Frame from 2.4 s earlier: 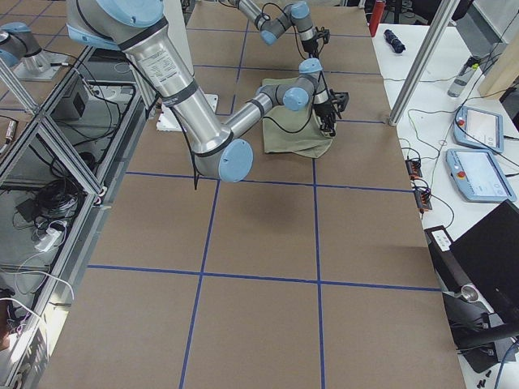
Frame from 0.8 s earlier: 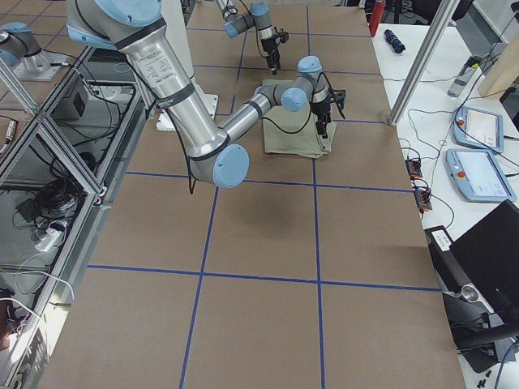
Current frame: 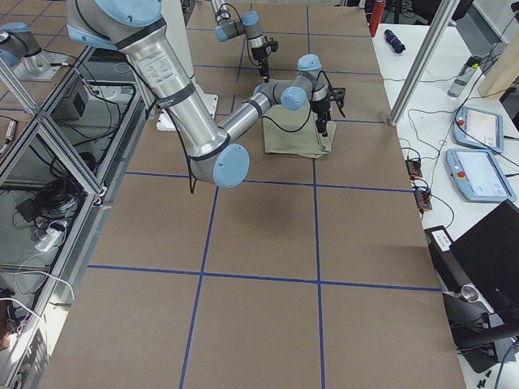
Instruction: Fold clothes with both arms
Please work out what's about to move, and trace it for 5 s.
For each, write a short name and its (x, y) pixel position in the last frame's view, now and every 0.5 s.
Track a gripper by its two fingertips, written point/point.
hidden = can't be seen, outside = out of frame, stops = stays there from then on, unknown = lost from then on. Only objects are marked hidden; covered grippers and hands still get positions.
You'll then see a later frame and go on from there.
olive green shirt: (298, 117) (295, 113) (297, 109) (310, 104) (323, 98) (326, 97) (326, 97) (326, 97) (325, 98) (318, 101) (308, 106)
robot's left gripper: (267, 83)/(266, 85) (269, 80)/(269, 80) (303, 63)/(303, 63) (344, 64)/(344, 65) (357, 65)/(357, 66) (347, 57)/(343, 66) (341, 55)/(336, 64) (340, 55)/(335, 64) (340, 56)/(335, 65) (340, 56)/(335, 65) (337, 59)/(333, 68)
robot's right gripper: (328, 122)/(325, 136) (328, 122)/(325, 136) (328, 121)/(325, 136) (327, 120)/(324, 135) (325, 116)/(321, 131) (321, 106)/(317, 120) (309, 107)/(305, 119) (299, 114)/(296, 125) (298, 119)/(297, 123) (294, 121)/(294, 121) (265, 121)/(265, 121)

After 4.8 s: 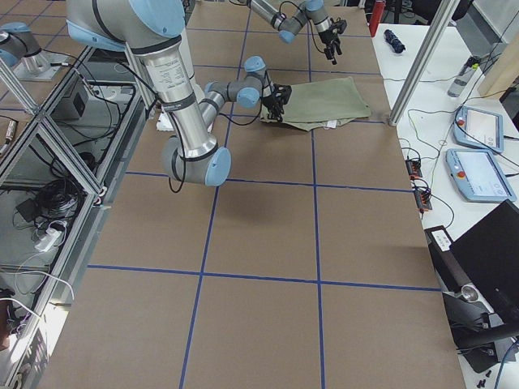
olive green shirt: (315, 103) (302, 109) (297, 112) stops
robot's right gripper: (281, 121)/(281, 122) (257, 120)/(257, 121) (256, 116)/(254, 125) (249, 115)/(251, 126) (249, 120)/(251, 128) (249, 121)/(251, 127) (250, 124)/(250, 125) (252, 125)/(252, 125) (246, 135)/(246, 135) (251, 123)/(249, 132) (270, 117)/(272, 128)

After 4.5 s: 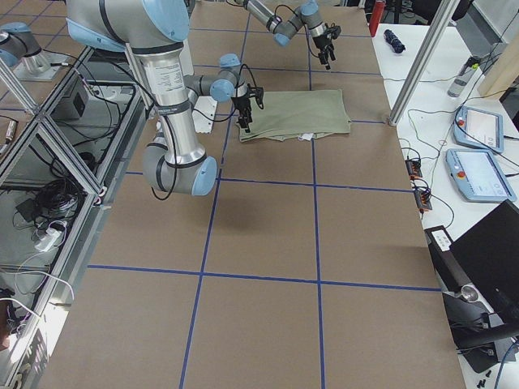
robot's right gripper: (250, 124)/(248, 132) (269, 117)/(271, 128) (274, 125)/(276, 135) (273, 130)/(275, 140) (278, 136)/(281, 146) (284, 150)/(287, 159) (296, 128)/(299, 139) (305, 120)/(307, 131) (307, 127)/(309, 138) (309, 134)/(311, 144) (322, 153)/(325, 163)

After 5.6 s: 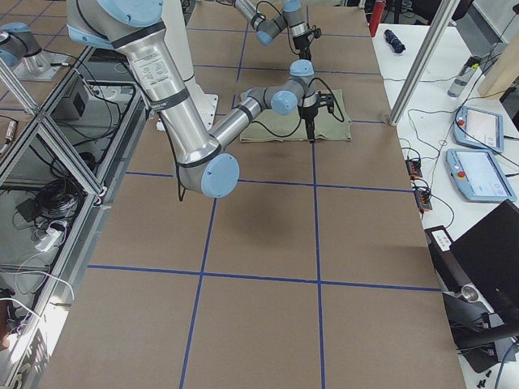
robot's left gripper: (311, 70)/(308, 74) (275, 73)/(273, 74) (250, 81)/(251, 82) (246, 90)/(248, 91) (246, 92)/(249, 94) stops
robot's right gripper: (313, 129)/(313, 143) (287, 118)/(283, 135) (268, 113)/(262, 131) (267, 112)/(261, 130) (267, 112)/(261, 129) (267, 111)/(261, 129) (267, 111)/(261, 129) (266, 112)/(260, 129) (264, 109)/(254, 125) (259, 115)/(248, 129) (255, 119)/(244, 132)

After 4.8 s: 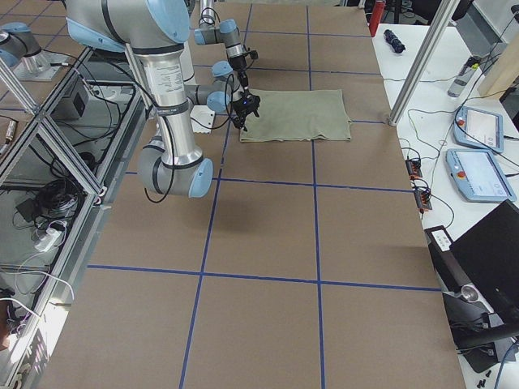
robot's left gripper: (247, 96)/(247, 96) (247, 94)/(247, 95) (247, 94)/(247, 94) (247, 94)/(247, 94) (247, 94)/(247, 94) (246, 92)/(246, 92) (237, 65)/(237, 65) (245, 67)/(245, 67) (278, 73)/(278, 74) (293, 84)/(293, 84) (300, 89)/(300, 89)
robot's right gripper: (257, 118)/(246, 131) (255, 120)/(244, 133) (256, 122)/(246, 134) (256, 122)/(247, 134) (254, 125)/(251, 129) (254, 121)/(253, 122) (242, 98)/(241, 99) (250, 95)/(249, 96) (277, 105)/(277, 106) (295, 109)/(294, 110) (305, 116)/(305, 117)

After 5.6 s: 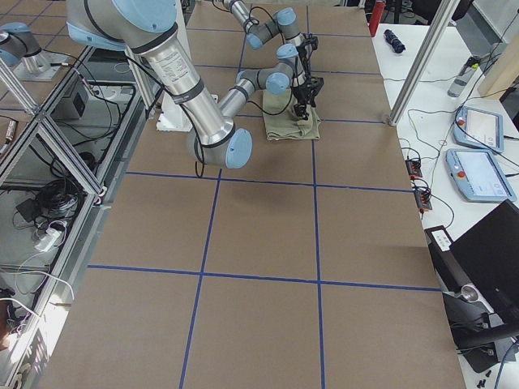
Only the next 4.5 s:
robot's left gripper: (307, 79)/(306, 84) (311, 70)/(308, 78) stops
robot's right gripper: (313, 110)/(307, 120) (299, 103)/(293, 116) (288, 109)/(284, 122) (306, 115)/(302, 126) (333, 132)/(330, 142) (330, 120)/(327, 131) (309, 118)/(307, 128) (299, 118)/(298, 127) (304, 127)/(306, 135) (331, 141)/(334, 148)

